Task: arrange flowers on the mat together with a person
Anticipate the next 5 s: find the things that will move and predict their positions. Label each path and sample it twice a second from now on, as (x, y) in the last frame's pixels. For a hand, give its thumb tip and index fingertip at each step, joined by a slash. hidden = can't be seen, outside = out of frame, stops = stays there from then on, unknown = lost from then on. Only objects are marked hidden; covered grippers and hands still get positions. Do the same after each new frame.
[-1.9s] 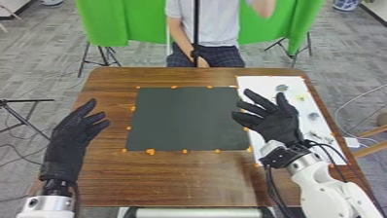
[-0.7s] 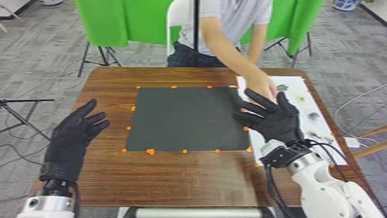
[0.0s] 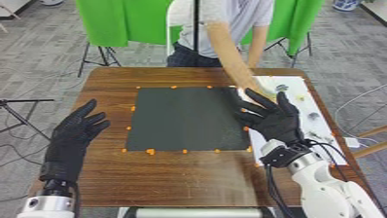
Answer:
green leafy stem: (266, 97) (199, 110) (155, 136) (150, 135) (155, 134) stops
right black-gloved robot hand: (281, 93)/(246, 90) (281, 93)/(247, 90) (281, 93)/(247, 90) (281, 93)/(247, 90) (281, 93)/(247, 90) (278, 93)/(248, 90) (289, 104)/(264, 97) (307, 121)/(291, 110) (326, 138)/(317, 123) (327, 143)/(324, 129) (325, 145)/(325, 134)
human hand on the left: (261, 91)/(258, 97) (200, 101)/(194, 104) (159, 126)/(153, 127) (158, 129)/(149, 127) (168, 121)/(153, 114) (192, 80)/(185, 82) (202, 64)/(198, 69) (204, 65)/(200, 70) stops

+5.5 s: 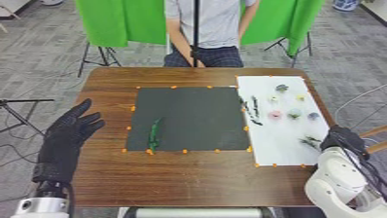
branched olive-green sprig: (316, 144) (298, 122) (252, 109) (194, 116) (181, 128) (177, 131) stops
left black-gloved robot hand: (76, 110)/(90, 101) (72, 109)/(86, 99) (70, 107)/(84, 97) (72, 102)/(86, 93) (77, 97)/(92, 87) (82, 96)/(97, 86) (77, 99)/(92, 89) (62, 106)/(76, 95) (49, 115)/(62, 104) (50, 116)/(63, 105) (55, 115)/(68, 104)
right black-gloved robot hand: (322, 147)/(327, 138) (306, 127)/(311, 120) (262, 113)/(266, 107) (200, 116)/(203, 109) (184, 126)/(185, 118) (179, 127)/(180, 118) (189, 117)/(190, 111) (223, 90)/(219, 93) (261, 81)/(246, 84) (278, 90)/(255, 88) (284, 94)/(258, 91)
human hand on the left: (204, 65)/(201, 71) (204, 65)/(201, 71) (204, 65)/(201, 71) (204, 65)/(201, 71) (204, 65)/(201, 71) (204, 65)/(201, 71) (205, 65)/(201, 70) (206, 64)/(202, 70) (206, 61)/(203, 67) (228, 78)/(224, 84) (244, 99)/(240, 106)
human hand on the right: outside outside (230, 45)/(233, 58) (226, 44)/(222, 55) (227, 44)/(223, 56) (227, 44)/(223, 56) (227, 46)/(223, 57) (228, 50)/(224, 60) (232, 62)/(233, 68) outside outside

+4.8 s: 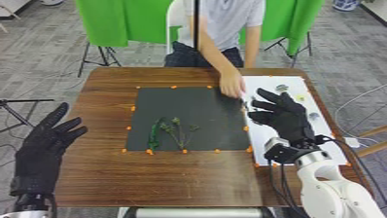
dark forked stem: (250, 111) (240, 117) (231, 123) (221, 129) (215, 132) stops
left black-gloved robot hand: (53, 115)/(66, 104) (57, 116)/(71, 105) (57, 115)/(71, 104) (57, 115)/(71, 104) (58, 116)/(71, 104) (61, 116)/(73, 105) (62, 116)/(75, 105) (63, 115)/(76, 104) (64, 113)/(77, 102) (61, 108)/(75, 98) (48, 88)/(63, 76)
right black-gloved robot hand: (284, 94)/(258, 91) (284, 95)/(258, 92) (284, 95)/(257, 92) (283, 96)/(257, 93) (285, 94)/(264, 91) (281, 97)/(276, 91) (272, 107)/(278, 98) (270, 116)/(275, 107) (270, 120)/(273, 112) (238, 112)/(241, 105) (167, 109)/(169, 101)
human hand on the left: (244, 91)/(240, 98) (244, 111)/(239, 117) (241, 101)/(236, 106) (238, 91)/(233, 96) (226, 74)/(222, 79) (207, 61)/(204, 67) (203, 66)/(199, 71) stops

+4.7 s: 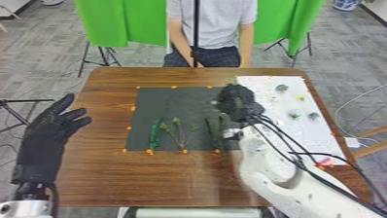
left black-gloved robot hand: (59, 105)/(73, 95) (47, 79)/(63, 68) (60, 70)/(74, 59) (63, 72)/(77, 61) (65, 74)/(80, 63) (60, 86)/(74, 75) (54, 98)/(68, 88) (53, 113)/(66, 102) (54, 116)/(67, 105) (57, 116)/(70, 105) (59, 114)/(73, 103)
right black-gloved robot hand: (216, 107)/(219, 100) (148, 114)/(149, 106) (137, 131)/(135, 121) (142, 130)/(138, 120) (146, 129)/(141, 118) (137, 118)/(139, 105) (142, 98)/(143, 88) (245, 83)/(227, 76) (278, 92)/(253, 87) (282, 93)/(256, 87) (285, 90)/(258, 85)
human hand on the left: (203, 66)/(199, 71) (203, 66)/(199, 71) (203, 66)/(199, 71) (203, 66)/(199, 71) (203, 66)/(199, 71) (203, 66)/(199, 71) (203, 66)/(199, 71) (203, 66)/(199, 71) (221, 57)/(218, 64) (271, 71)/(268, 78) (296, 98)/(292, 106)

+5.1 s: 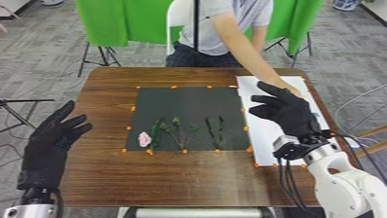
pale blue flower: hidden (175, 99) (164, 111) (161, 111) (157, 111) stops
right black-gloved robot hand: (285, 90)/(259, 84) (285, 90)/(259, 85) (285, 91)/(259, 85) (285, 90)/(262, 85) (284, 88)/(264, 84) (294, 89)/(286, 85) (303, 95)/(314, 90) (308, 108)/(319, 99) (306, 116)/(313, 109) (306, 116)/(312, 109) (262, 101)/(266, 94)
human hand on the left: (299, 104)/(295, 111) (178, 97)/(172, 100) (167, 107)/(161, 110) (193, 86)/(188, 90) (219, 65)/(215, 70) (204, 63)/(200, 69) (200, 66)/(197, 71) stops

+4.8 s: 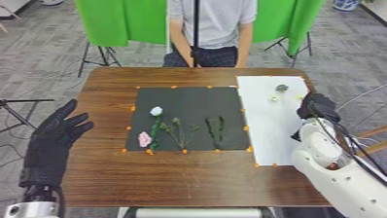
small white flower: (273, 99) (273, 99) (273, 99) (273, 99) (273, 99) (273, 99) (273, 99) hidden hidden hidden (207, 117)
left black-gloved robot hand: (62, 111)/(76, 101) (62, 111)/(76, 100) (68, 105)/(82, 95) (69, 105)/(82, 94) (69, 104)/(83, 93) (65, 110)/(78, 99) (59, 117)/(72, 106) (55, 122)/(68, 111) (57, 121)/(70, 110) (60, 118)/(73, 107) (62, 117)/(75, 107)
right black-gloved robot hand: (298, 113)/(303, 106) (207, 84)/(210, 76) (161, 107)/(158, 97) (163, 113)/(160, 104) (165, 118)/(161, 110) (179, 112)/(172, 99) (195, 104)/(185, 84) (249, 93)/(231, 82) (282, 92)/(260, 88) (284, 94)/(261, 90) (285, 95)/(262, 91)
human hand on the left: (200, 66)/(197, 71) (200, 66)/(197, 71) (200, 66)/(197, 71) (200, 66)/(197, 71) (200, 66)/(197, 71) (200, 66)/(197, 71) (200, 66)/(197, 71) (200, 66)/(197, 71) (222, 55)/(220, 61) (259, 76)/(256, 83) (233, 105)/(228, 110)

